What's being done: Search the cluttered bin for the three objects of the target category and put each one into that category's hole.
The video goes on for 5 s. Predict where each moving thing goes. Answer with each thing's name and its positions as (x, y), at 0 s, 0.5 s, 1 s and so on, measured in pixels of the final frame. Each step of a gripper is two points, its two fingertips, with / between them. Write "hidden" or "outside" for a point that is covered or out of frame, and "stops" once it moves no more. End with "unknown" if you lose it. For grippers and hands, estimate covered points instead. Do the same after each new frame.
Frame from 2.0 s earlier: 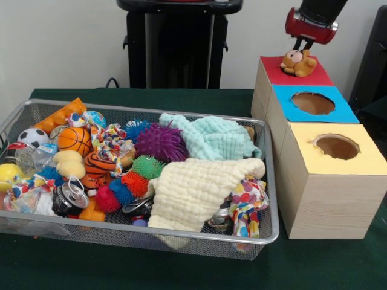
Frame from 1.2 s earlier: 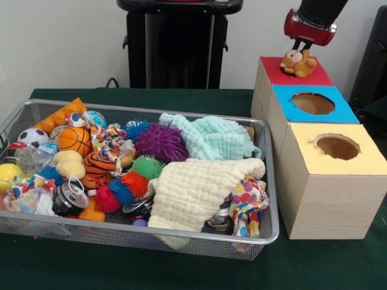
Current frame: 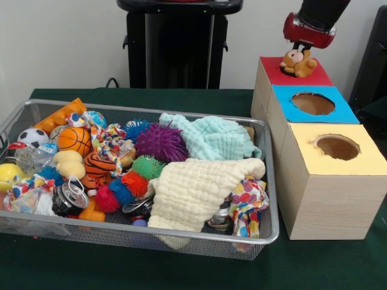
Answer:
gripper: (291, 67)/(291, 67) (291, 67)/(291, 67) (292, 62)/(292, 62) (291, 61)/(291, 61) (291, 62)/(291, 62) (291, 61)/(291, 61) (291, 61)/(291, 61) (294, 49)/(294, 49) (316, 48)/(316, 48) (323, 59)/(323, 59) (316, 65)/(316, 65)

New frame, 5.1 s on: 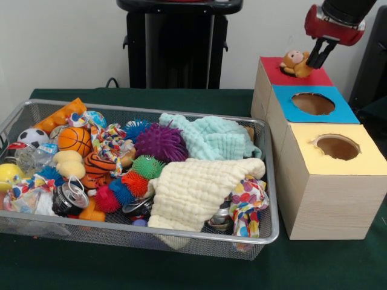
brown plush monkey: (298, 64) (295, 64) (295, 64) (294, 61) (291, 59) (289, 65) (290, 67) hidden hidden hidden hidden
gripper: (313, 68)/(313, 68) (307, 74)/(307, 74) (306, 75)/(306, 75) (305, 68)/(305, 68) (303, 64)/(303, 64) (296, 84)/(296, 84) (292, 89)/(292, 89) (308, 67)/(308, 67) (317, 57)/(317, 57) (303, 72)/(303, 72) (269, 97)/(269, 97)

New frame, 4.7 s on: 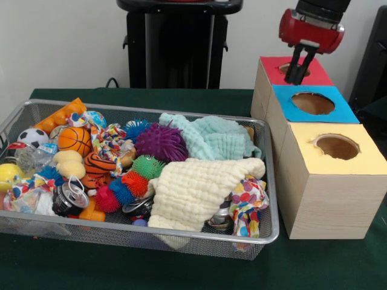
striped plush tiger: (97, 171) (97, 171) (97, 171) (97, 171) (97, 171) (97, 171) (97, 171) (96, 172) (95, 175) (95, 178) (97, 181)
crumpled polka-dot paper: (108, 141) (108, 141) (108, 141) (108, 141) (108, 141) (108, 141) (108, 142) (107, 144) (106, 147) (105, 150) (106, 153)
gripper: (295, 80)/(295, 80) (257, 100)/(257, 100) (213, 106)/(213, 106) (175, 116)/(163, 111) (150, 126)/(128, 118) (125, 138)/(103, 131) (117, 153)/(95, 146) (112, 165)/(90, 159) (111, 170)/(89, 165) (109, 174)/(87, 169) (107, 179)/(84, 175)

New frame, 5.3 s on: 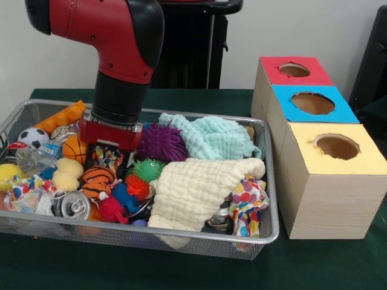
striped plush tiger: (98, 182) (103, 185) (98, 183) (98, 183) (98, 183) (97, 183) (101, 185) (107, 188) (110, 189) (115, 175) (126, 145)
crumpled polka-dot paper: (106, 154) (114, 151) (113, 148) (113, 149) (112, 149) (111, 150) (111, 152) (110, 155) (111, 156) (115, 151) (133, 146)
small orange basketball: (79, 149) (80, 151) (80, 151) (80, 151) (80, 151) (80, 151) (81, 151) (82, 150) (82, 150) (83, 150) (94, 153)
gripper: (109, 182)/(87, 177) (123, 174)/(100, 170) (135, 167)/(111, 163) (138, 169)/(114, 165) (123, 170)/(99, 166) (106, 173)/(81, 168) (103, 183)/(79, 179) (118, 192)/(95, 189) (108, 191)/(108, 191) (113, 176)/(113, 176) (124, 141)/(124, 141)

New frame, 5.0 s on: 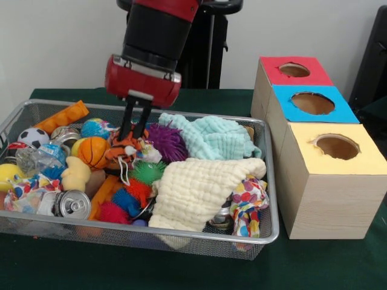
striped plush tiger: (126, 145) (148, 107) (183, 94) (184, 116) (175, 138) (175, 141) (176, 149) (180, 150) (191, 121) (195, 115) (193, 129)
crumpled polka-dot paper: (133, 146) (148, 136) (167, 127) (161, 139) (155, 149) (154, 150) (155, 150) (157, 150) (166, 129) (168, 125) (163, 137)
small orange basketball: (94, 153) (109, 178) (113, 176) (113, 176) (112, 176) (112, 176) (112, 176) (112, 176) (115, 175) stops
gripper: (124, 141)/(124, 141) (140, 108)/(140, 108) (179, 93)/(179, 93) (184, 110)/(184, 110) (173, 139)/(173, 139) (181, 148)/(158, 146) (177, 157)/(161, 155) (174, 157)/(173, 157) (185, 128)/(184, 128) (195, 105)/(194, 105) (188, 135)/(187, 135)

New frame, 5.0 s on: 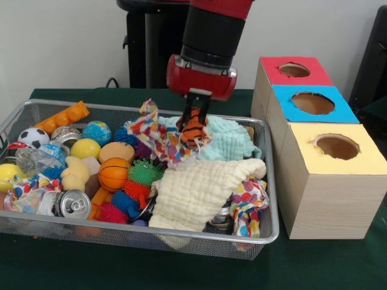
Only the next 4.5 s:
striped plush tiger: (193, 129) (181, 153) (180, 155) (176, 150) (177, 147) (185, 127) (198, 101) (210, 89) (214, 111) (198, 135)
crumpled polka-dot paper: (163, 137) (151, 167) (154, 161) (152, 155) (153, 152) (153, 161) (171, 155) (188, 144) (193, 160) (189, 178)
gripper: (188, 135)/(187, 135) (184, 164)/(161, 161) (184, 166)/(161, 164) (170, 155)/(168, 154) (170, 154)/(170, 154) (178, 137)/(177, 137) (189, 110)/(189, 110) (206, 93)/(205, 93) (204, 124)/(203, 124) (194, 151)/(194, 151)

